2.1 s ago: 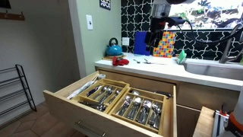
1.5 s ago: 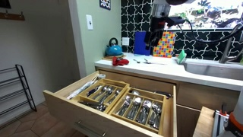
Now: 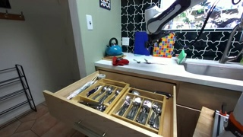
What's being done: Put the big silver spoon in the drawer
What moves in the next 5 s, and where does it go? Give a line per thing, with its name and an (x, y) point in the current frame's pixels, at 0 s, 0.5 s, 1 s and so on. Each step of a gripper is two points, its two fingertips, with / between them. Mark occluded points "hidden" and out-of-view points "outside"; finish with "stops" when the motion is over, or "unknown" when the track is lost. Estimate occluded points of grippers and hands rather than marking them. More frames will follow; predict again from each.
big silver spoon: (154, 63) (154, 63) (154, 63) (154, 63) (154, 63) (154, 63) (155, 61) (157, 57) (158, 56) (157, 59) (156, 64)
gripper: (158, 47)/(149, 51) (157, 49)/(148, 53) (155, 50)/(147, 54) (152, 54)/(144, 57) (150, 57)/(143, 60) (148, 59)/(144, 61) (146, 59)/(145, 59) (148, 54)/(147, 55) (148, 51)/(148, 52) (146, 55)/(145, 56) (142, 60)/(141, 60)

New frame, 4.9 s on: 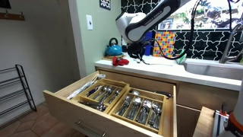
big silver spoon: (156, 64) (156, 65) (156, 76) (155, 83) (152, 86) (150, 89) (149, 92) (148, 94) (147, 95) stops
gripper: (142, 60)/(141, 60) (142, 60)/(141, 61) (141, 71)/(140, 71) (138, 80)/(137, 80) (137, 81)/(137, 81) (135, 82)/(134, 82) (134, 86)/(133, 86) (133, 88)/(133, 89) (133, 89)/(132, 89) (135, 88)/(129, 89) (133, 81)/(123, 84)

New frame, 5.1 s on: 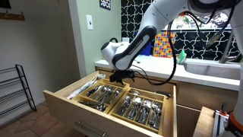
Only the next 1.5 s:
gripper: (133, 81)/(123, 84) (138, 78)/(126, 81) (145, 75)/(133, 80) (148, 74)/(138, 81)

